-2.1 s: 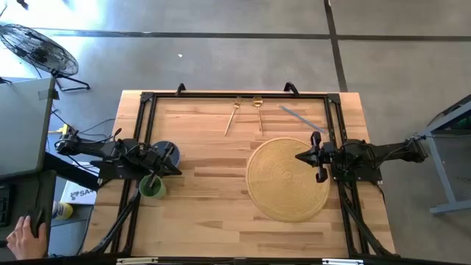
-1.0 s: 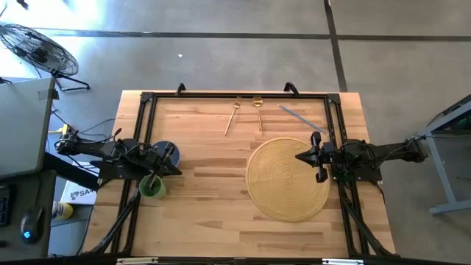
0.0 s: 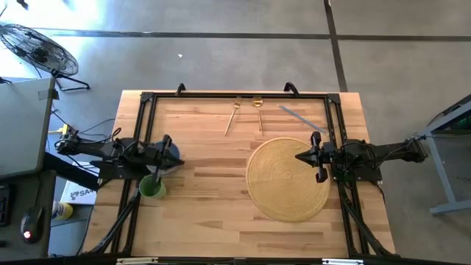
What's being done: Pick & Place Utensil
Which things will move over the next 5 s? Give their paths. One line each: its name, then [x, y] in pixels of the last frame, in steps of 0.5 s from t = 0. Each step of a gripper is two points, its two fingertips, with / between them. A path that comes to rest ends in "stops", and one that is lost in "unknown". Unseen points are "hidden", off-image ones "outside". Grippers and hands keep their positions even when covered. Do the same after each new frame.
robot's left gripper: [185, 162]/[185, 163] [188, 156]/[188, 156] [197, 142]/[197, 143] [190, 122]/[190, 122] [185, 116]/[185, 116] [185, 135]/[185, 135] [182, 131]/[182, 132] [167, 140]/[168, 140] [166, 141]/[168, 147] [162, 138]/[166, 144] [161, 138]/[165, 144]

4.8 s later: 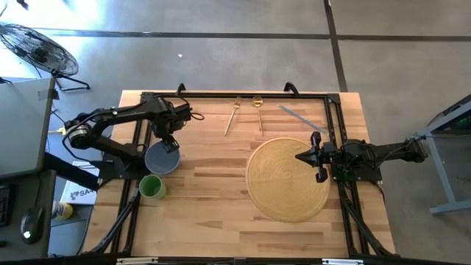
blue bowl: [162, 158] [162, 158] [165, 157] [174, 155] [188, 156] [202, 157] [215, 160] [222, 162] stops
robot's left gripper: [161, 137]/[165, 143] [162, 139]/[165, 145] [163, 141]/[166, 146] [167, 141]/[167, 141] [171, 139]/[172, 139] [188, 141]/[189, 141] [214, 146]/[214, 147] [222, 146]/[223, 147] [223, 144]/[224, 148] [221, 140]/[221, 145] [208, 145]/[208, 151]

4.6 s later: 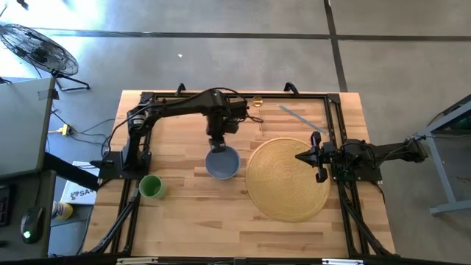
blue bowl: [223, 163] [223, 163] [223, 163] [223, 163] [223, 163] [223, 163] [223, 163] [223, 163] [223, 162] [224, 161] [237, 160]
robot's left gripper: [215, 141]/[216, 146] [207, 145]/[207, 151] [186, 150]/[186, 157] [179, 150]/[179, 156] [186, 144]/[186, 151] [185, 135]/[186, 141] [187, 135]/[189, 141] [192, 137]/[194, 143] stops
robot's right gripper: [295, 157]/[295, 157] [295, 157]/[295, 157] [295, 157]/[295, 156] [306, 142]/[306, 142] [290, 147]/[290, 147] [247, 157]/[248, 153] [225, 175]/[224, 166] [224, 182]/[223, 172] [226, 182]/[225, 174] [225, 180]/[225, 178] [235, 181]/[235, 180]

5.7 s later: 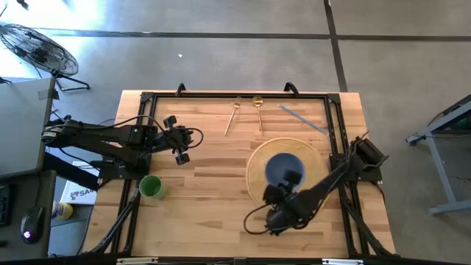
robot's left gripper: [191, 134]/[193, 140] [191, 134]/[194, 140] [193, 134]/[195, 140] [192, 134]/[195, 140] [193, 134]/[195, 140] [195, 140]/[196, 147] [174, 162]/[173, 167] [154, 165]/[155, 170] [150, 168]/[153, 173] [148, 172]/[149, 177] [151, 173]/[151, 179]
robot's right gripper: [277, 187]/[277, 187] [280, 190]/[280, 190] [282, 184]/[283, 184] [283, 184]/[284, 183] [285, 188]/[287, 184] [275, 180]/[278, 173] [256, 179]/[258, 169] [254, 163]/[256, 154] stops

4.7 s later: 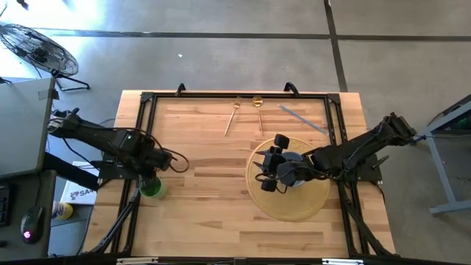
green cup: [152, 187] [154, 187] [154, 187] [159, 189] [170, 186] [183, 181] [195, 178] [201, 177] [206, 174] stops
robot's left gripper: [151, 172]/[152, 178] [149, 174]/[149, 180] [157, 177]/[157, 180] [161, 178]/[161, 179] [174, 177]/[173, 178] [191, 166]/[191, 167] [200, 167]/[200, 168] [203, 167]/[203, 168] [208, 164]/[207, 169] [214, 156]/[213, 162] [200, 154]/[200, 160]
robot's right gripper: [254, 161]/[256, 153] [254, 161]/[256, 153] [254, 161]/[256, 153] [254, 161]/[256, 153] [245, 168]/[247, 160] [234, 176]/[235, 166] [224, 179]/[224, 167] [224, 180]/[224, 166] [224, 179]/[225, 165] [226, 181]/[226, 165] [221, 186]/[222, 167]

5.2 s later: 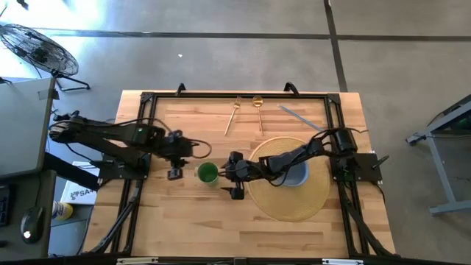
green cup: [208, 174] [208, 174] [209, 174] [214, 173] [215, 170] [218, 163] [220, 169] [227, 165] [243, 147] [272, 130] [296, 122]
robot's left gripper: [189, 157]/[189, 162] [189, 168]/[188, 174] [202, 171]/[201, 176] stops
robot's right gripper: [220, 188]/[220, 168] [215, 187]/[214, 168] [212, 186]/[210, 167] [210, 185]/[209, 166] [212, 180]/[212, 164] [214, 173]/[216, 156] [218, 183]/[218, 165] [223, 176]/[224, 158] [240, 154]/[245, 137] [273, 131]/[285, 118] [294, 131]/[308, 123]

